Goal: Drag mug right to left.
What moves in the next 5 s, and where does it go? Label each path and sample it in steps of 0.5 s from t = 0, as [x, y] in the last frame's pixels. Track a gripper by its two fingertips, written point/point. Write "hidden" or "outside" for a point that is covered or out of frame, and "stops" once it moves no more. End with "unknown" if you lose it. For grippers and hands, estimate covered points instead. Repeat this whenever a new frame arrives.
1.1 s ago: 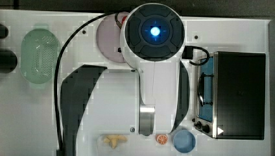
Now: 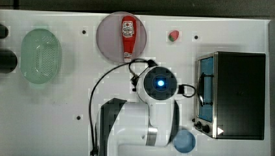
green mug: hidden hidden hidden [153, 99] [149, 99] [145, 99] [133, 98] [122, 98] [110, 97] [99, 96] [91, 95]
robot gripper: [168, 91]/[145, 91] [162, 92]/[142, 93] [157, 94]/[139, 94] [151, 95]/[136, 96] [146, 95]/[135, 96] [140, 96]/[132, 96] [130, 95]/[122, 95] [120, 95]/[111, 95] [107, 96]/[99, 96] [96, 95]/[87, 95] [87, 94]/[79, 94]

